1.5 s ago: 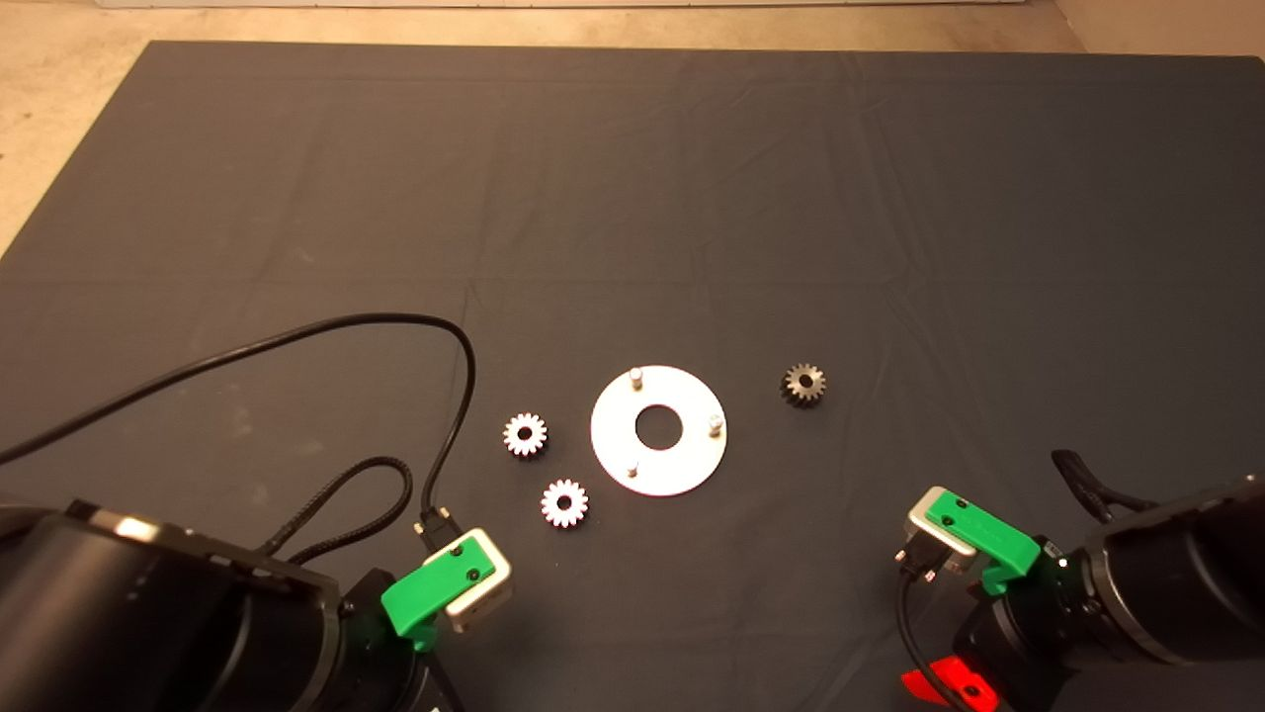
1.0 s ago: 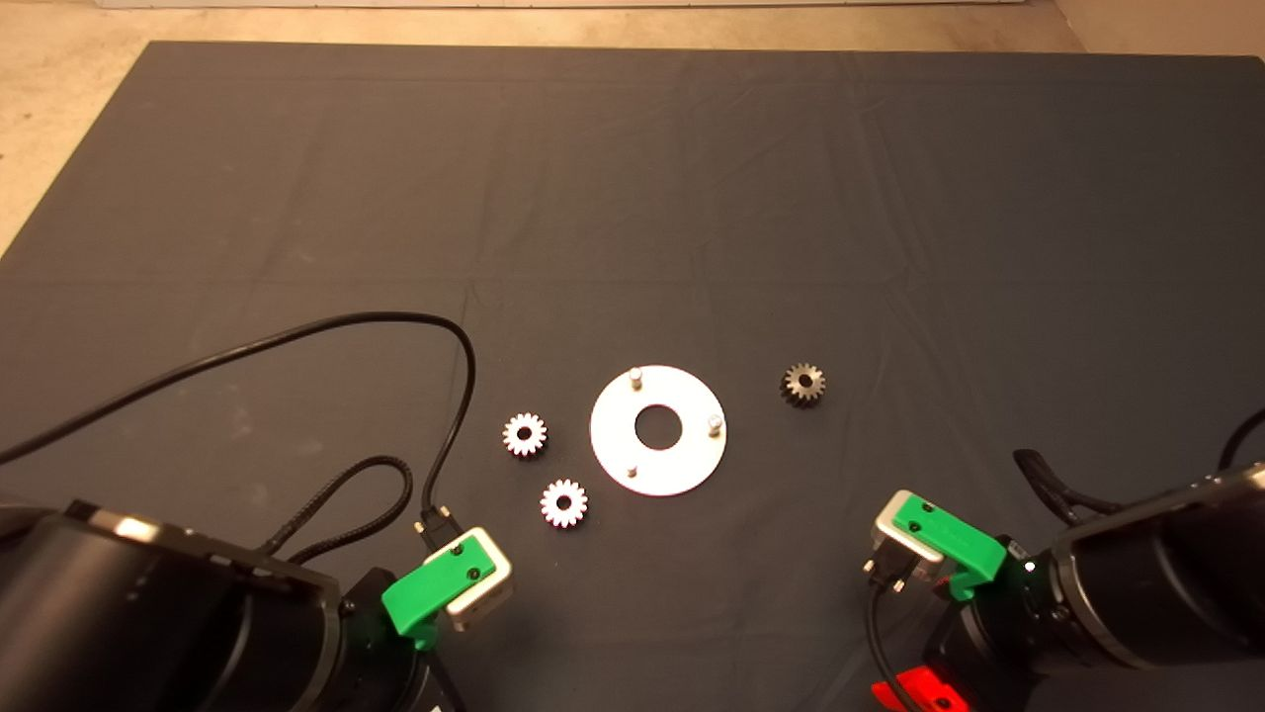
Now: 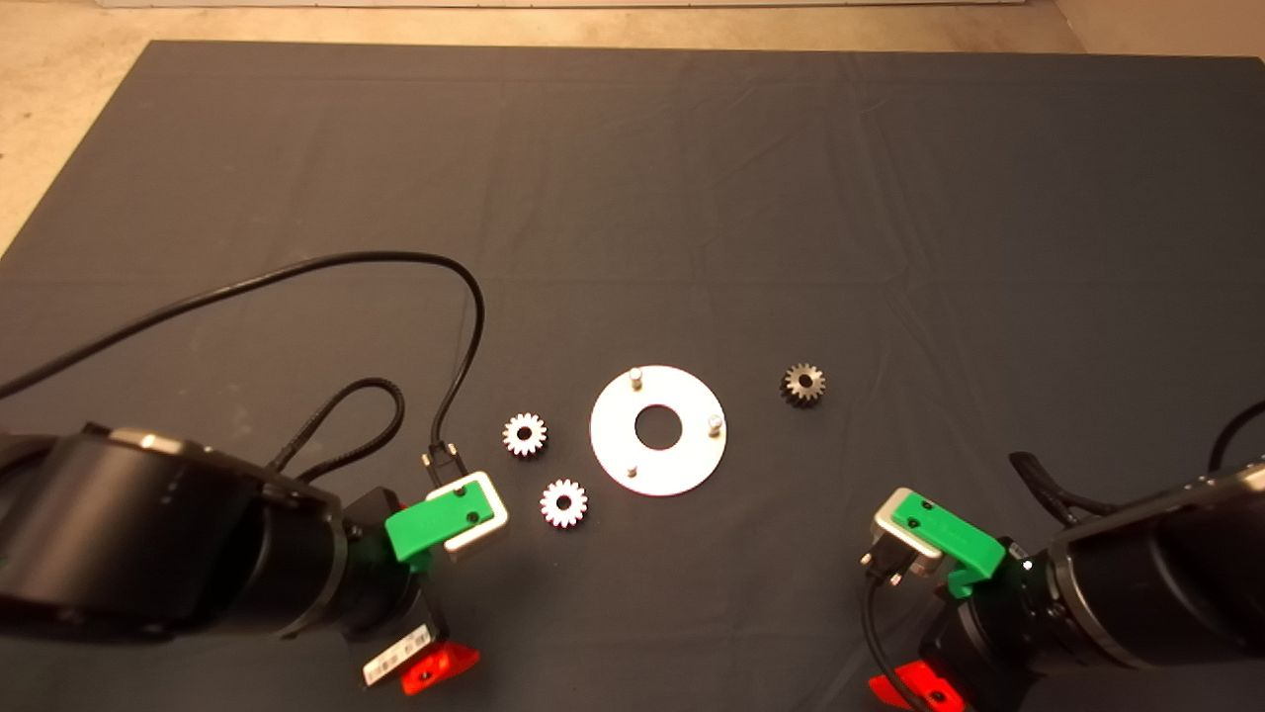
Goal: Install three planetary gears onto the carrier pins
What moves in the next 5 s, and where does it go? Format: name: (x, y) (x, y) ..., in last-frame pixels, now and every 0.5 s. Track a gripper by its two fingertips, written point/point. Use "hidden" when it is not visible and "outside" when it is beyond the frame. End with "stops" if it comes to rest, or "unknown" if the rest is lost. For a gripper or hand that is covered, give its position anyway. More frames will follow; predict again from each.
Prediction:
robot's left gripper: (422, 540)/(467, 646) (436, 479)/(477, 573) (460, 450)/(501, 538) (482, 431)/(519, 517) (494, 419)/(528, 502) (512, 416)/(545, 498) (528, 421)/(559, 502) (525, 409)/(558, 488) (521, 385)/(555, 463) (517, 383)/(550, 459) (520, 396)/(551, 467)
robot's right gripper: (881, 681)/(940, 601) (903, 681)/(962, 603) (902, 692)/(960, 613) (902, 693)/(960, 614) (903, 701)/(960, 620) (906, 710)/(961, 627) (907, 710)/(962, 627) outside/(968, 632) outside/(972, 633) outside/(972, 633) outside/(983, 632)

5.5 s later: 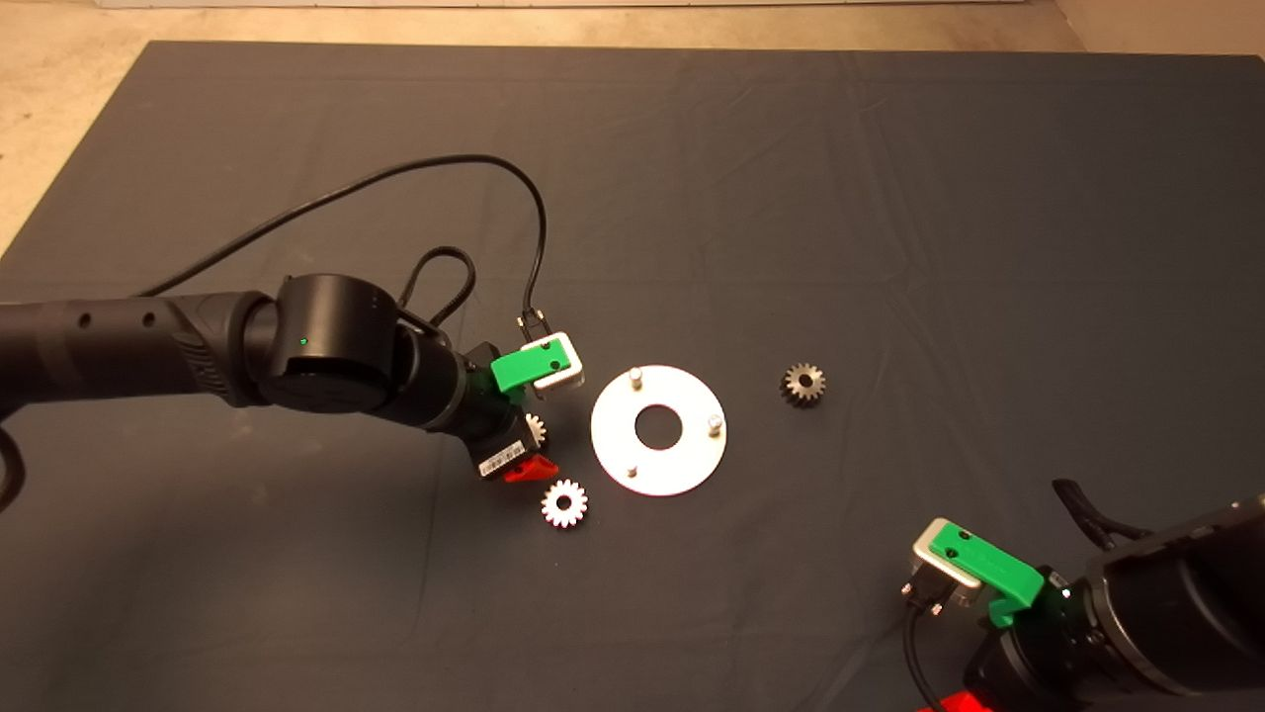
small silver gear: (526, 435) (526, 435) (526, 435) (526, 435) (528, 437) (526, 438) (523, 439) (521, 436) (536, 417) (576, 395) (607, 379)
robot's left gripper: (520, 396)/(549, 461) (519, 414)/(545, 471) (514, 413)/(538, 466) (517, 417)/(537, 463) (523, 428)/(540, 470) (524, 430)/(539, 464) (520, 432)/(532, 459) (518, 433)/(528, 457) (521, 411)/(531, 433) (580, 396)/(589, 419) (605, 374)/(615, 396)
robot's right gripper: outside/(983, 632) outside/(983, 632) outside/(983, 632) outside/(983, 634) outside/(983, 634) outside/(983, 634) outside/(987, 632) (960, 692)/(1018, 616) (987, 675)/(1047, 601) stops

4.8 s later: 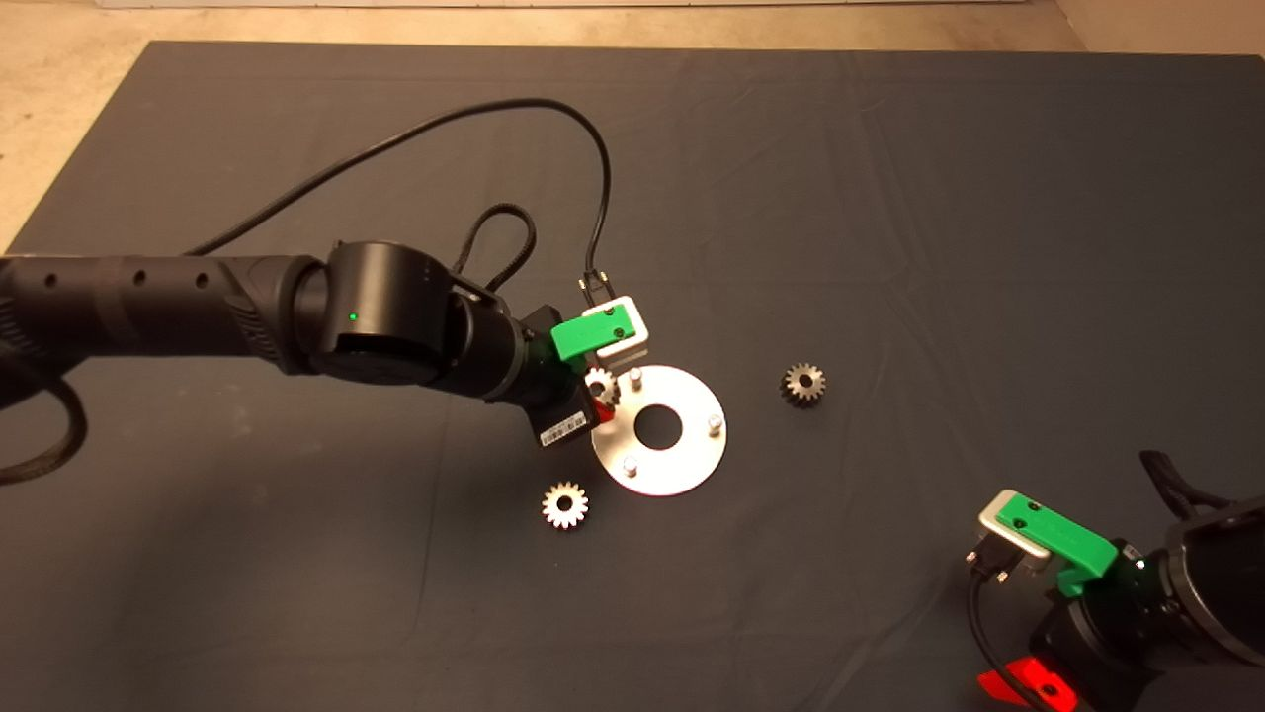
small silver gear: (599, 388) (619, 367) (631, 360) (642, 354) (646, 358) (652, 371) (651, 370) (650, 368) (648, 364) stops
robot's left gripper: (596, 382)/(605, 404) (612, 362)/(621, 383) (628, 353)/(637, 374) (639, 351)/(648, 371) (641, 357)/(650, 378) (647, 368)/(655, 388) (647, 368)/(654, 386) (645, 368)/(652, 386) (642, 359)/(649, 378) stops

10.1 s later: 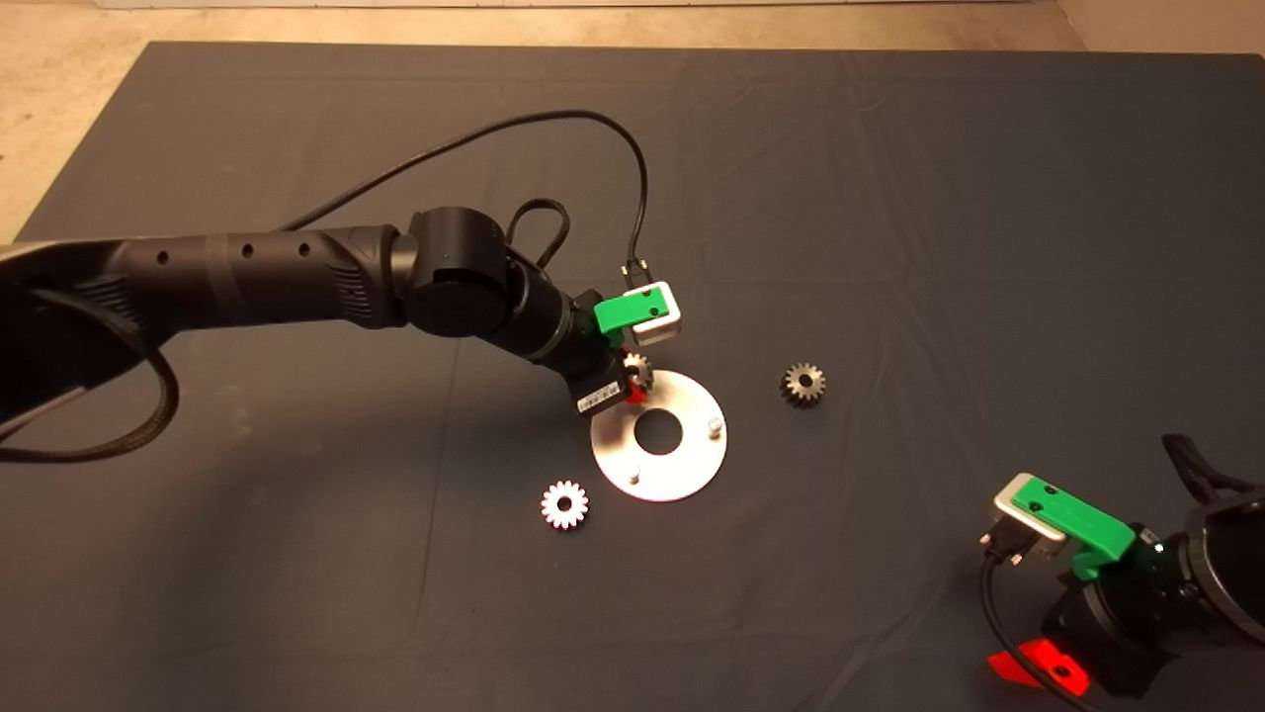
robot's left gripper: (631, 370)/(638, 390) (630, 368)/(639, 394) (631, 366)/(642, 397) (579, 359)/(594, 398) (543, 389)/(558, 437) (523, 450)/(542, 514) (510, 422)/(535, 487) (515, 469)/(541, 540) (525, 504)/(551, 575) (523, 459)/(552, 524) (544, 483)/(571, 550)
robot's right gripper: (1002, 661)/(1064, 589) (1002, 661)/(1064, 589) (1002, 661)/(1064, 589) (1002, 661)/(1064, 589) (1001, 661)/(1062, 588) (1000, 659)/(1062, 587) (989, 658)/(1049, 585) stops

